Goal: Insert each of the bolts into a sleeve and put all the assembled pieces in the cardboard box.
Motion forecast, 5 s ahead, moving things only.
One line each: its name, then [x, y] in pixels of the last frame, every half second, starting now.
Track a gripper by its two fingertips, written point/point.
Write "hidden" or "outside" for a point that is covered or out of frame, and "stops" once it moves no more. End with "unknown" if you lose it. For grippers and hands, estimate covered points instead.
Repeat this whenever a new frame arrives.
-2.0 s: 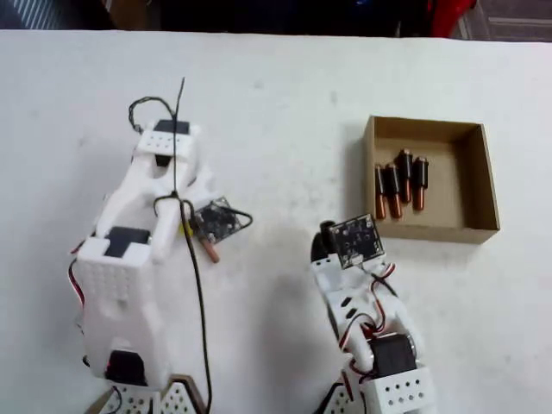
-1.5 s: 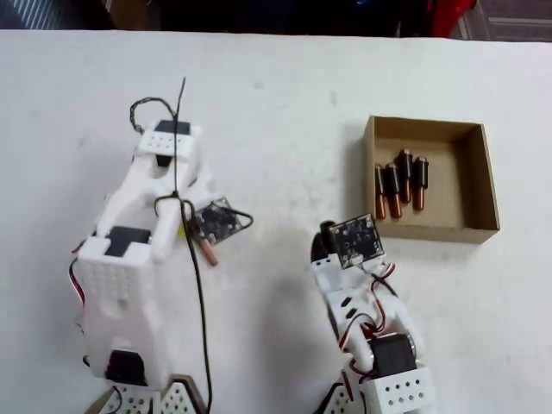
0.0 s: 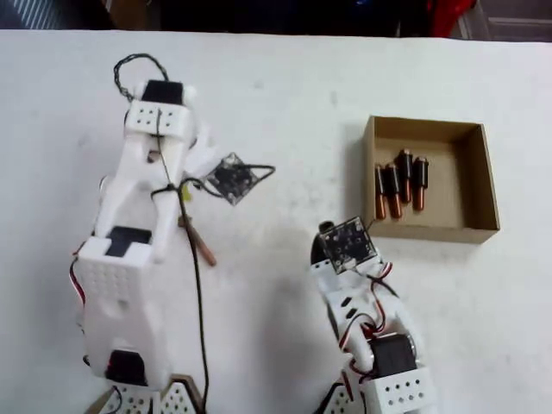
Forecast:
left gripper: [189, 191]/[185, 201] [173, 195]/[167, 210] [172, 233]/[169, 251] [176, 231]/[185, 236] [181, 228]/[200, 222] [186, 230]/[210, 214] [185, 229]/[208, 212] [176, 220]/[200, 205] [179, 225]/[202, 211] [182, 229]/[204, 217] [182, 231]/[204, 221]

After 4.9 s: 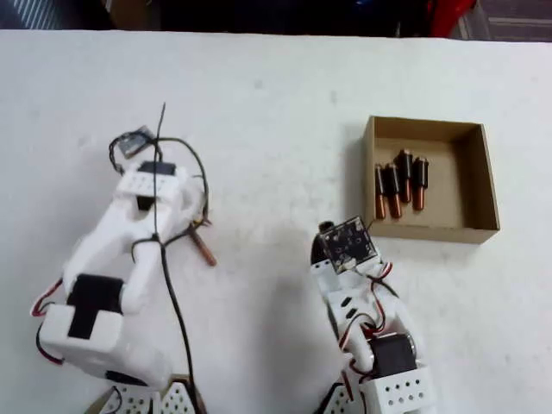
copper bolt: [198, 241] [197, 240] [190, 246] [183, 251] [174, 244] [164, 241] [160, 221] [157, 188] [182, 160] [225, 140] [245, 139]
black sleeve: [328, 234] [328, 234] [328, 234] [328, 234] [322, 235] [295, 234] [277, 224] [257, 220] [252, 220] [257, 218] [259, 217]
left gripper: [182, 231]/[204, 221] [182, 232]/[203, 222] [181, 232]/[198, 228] [180, 234]/[194, 235] [173, 228]/[189, 231] [162, 222]/[179, 226] [158, 204]/[175, 208] [152, 175]/[169, 177] [174, 149]/[193, 152] [216, 130]/[237, 136] [235, 129]/[257, 136]
right gripper: [317, 235]/[335, 229] [317, 235]/[335, 229] [317, 235]/[335, 229] [317, 235]/[335, 229] [312, 236]/[328, 229] [285, 234]/[301, 224] [265, 222]/[283, 212] [244, 218]/[264, 206] [239, 218]/[258, 205] [244, 216]/[264, 204] [246, 214]/[266, 203]

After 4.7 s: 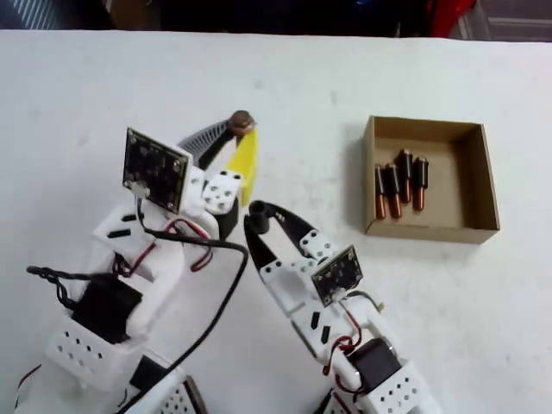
copper bolt: [242, 132] [246, 143] [250, 155] [252, 167] [251, 182] [250, 196] [251, 202] [251, 203] [253, 205] [256, 209] [261, 213]
left gripper: [233, 122]/[254, 129] [237, 133]/[258, 140] [240, 144]/[262, 151] [242, 157]/[264, 163] [241, 172]/[263, 178] [241, 187]/[262, 193] [241, 194]/[262, 200] [242, 194]/[267, 202] [242, 193]/[278, 205] [241, 187]/[273, 202] [212, 166]/[233, 176]

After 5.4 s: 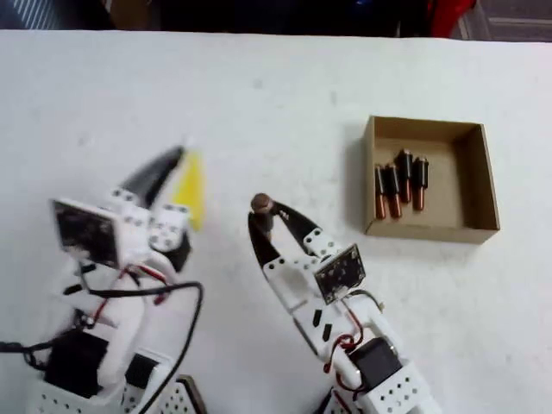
left gripper: [184, 147]/[195, 150] [138, 157]/[145, 160] [103, 166]/[107, 168] [100, 169]/[104, 171] [103, 170]/[107, 172] [98, 168]/[103, 171] [98, 176]/[103, 178] [109, 197]/[113, 199] [119, 218]/[123, 220] [137, 230]/[144, 232] [152, 241]/[159, 242]

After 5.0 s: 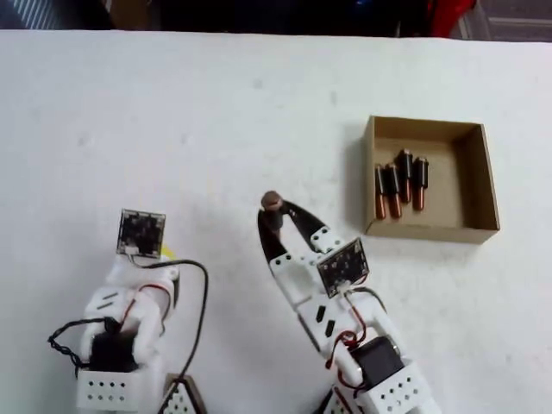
copper bolt: [274, 215] [274, 217] [338, 206] [368, 210] [394, 198] [419, 187] [440, 179] [439, 184] [439, 185] [439, 185] hidden
black sleeve: [274, 216] [274, 219] [338, 208] [368, 211] [394, 197] [419, 182] [440, 171] [439, 175] [439, 176] [439, 176] hidden
left gripper: [152, 241]/[159, 242] [156, 267]/[163, 268] [158, 268]/[165, 270] [171, 273]/[178, 276] stops
right gripper: [260, 210]/[282, 201] [260, 212]/[282, 204] [326, 202]/[348, 198] [355, 204]/[379, 199] [383, 192]/[404, 190] [410, 180]/[429, 181] [432, 172]/[449, 174] [430, 175]/[449, 178] [431, 172]/[452, 176] [428, 155]/[449, 158] [387, 127]/[409, 125]

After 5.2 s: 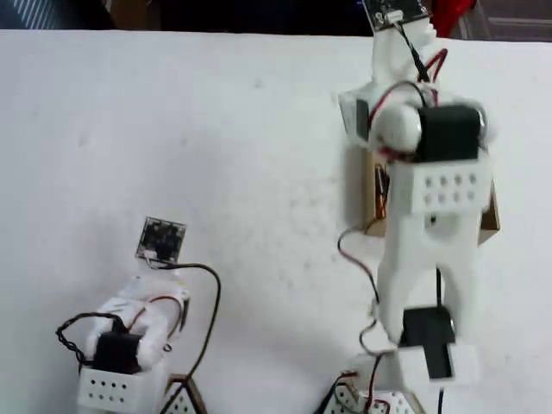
left gripper: [168, 273]/[175, 276] [157, 271]/[164, 273] [152, 271]/[159, 273] stops
right gripper: [371, 116]/[392, 112] [369, 120]/[386, 117] [370, 184]/[380, 179] [369, 215]/[380, 214] [383, 224]/[392, 223] [389, 226]/[397, 225] [374, 250]/[383, 249] [368, 268]/[376, 266] [366, 279]/[375, 278] stops

